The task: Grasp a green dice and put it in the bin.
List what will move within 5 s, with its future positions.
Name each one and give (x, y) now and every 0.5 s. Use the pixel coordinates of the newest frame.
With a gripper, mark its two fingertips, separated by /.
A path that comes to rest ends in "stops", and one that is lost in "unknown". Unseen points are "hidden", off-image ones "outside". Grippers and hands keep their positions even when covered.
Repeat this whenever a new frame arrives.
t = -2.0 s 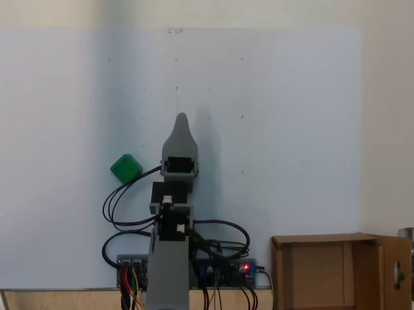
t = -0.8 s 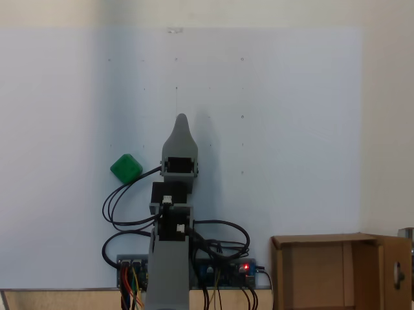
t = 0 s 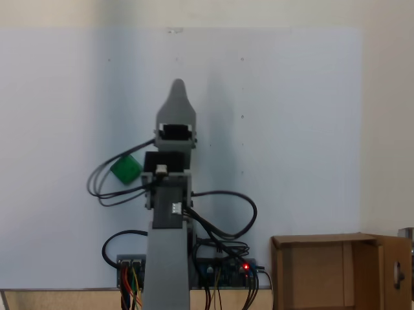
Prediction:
grey robot gripper: (179, 79)/(179, 82) (147, 104)/(156, 116) (116, 128)/(133, 150) (90, 149)/(115, 178) (103, 149)/(127, 181) (107, 149)/(131, 181) (110, 148)/(133, 181) (113, 147)/(135, 181) stops

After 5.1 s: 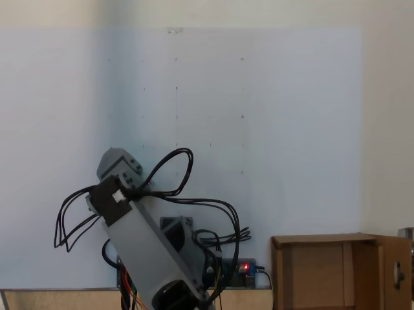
green dice: hidden hidden hidden hidden hidden hidden hidden (268, 171) (337, 254) (337, 275) (330, 269)
grey robot gripper: (114, 149)/(136, 181) (114, 150)/(136, 181) (117, 152)/(137, 181) (124, 162)/(137, 180) (123, 163)/(137, 181) (121, 137)/(132, 157) (169, 108)/(170, 132) (282, 161)/(265, 180) (354, 255)/(324, 262) (357, 279)/(322, 284) (372, 249)/(334, 256)

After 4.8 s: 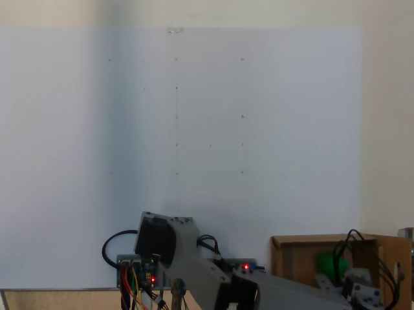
green dice: (332, 266) (326, 273) (324, 275) stops
grey robot gripper: (362, 273)/(319, 278) (386, 214)/(355, 224) (270, 121)/(259, 131) (174, 77)/(175, 85) (160, 77)/(162, 83) (162, 71)/(165, 74) (161, 74)/(166, 77) (165, 87)/(167, 90) (160, 103)/(165, 107) (158, 114)/(164, 117) (159, 116)/(166, 114)

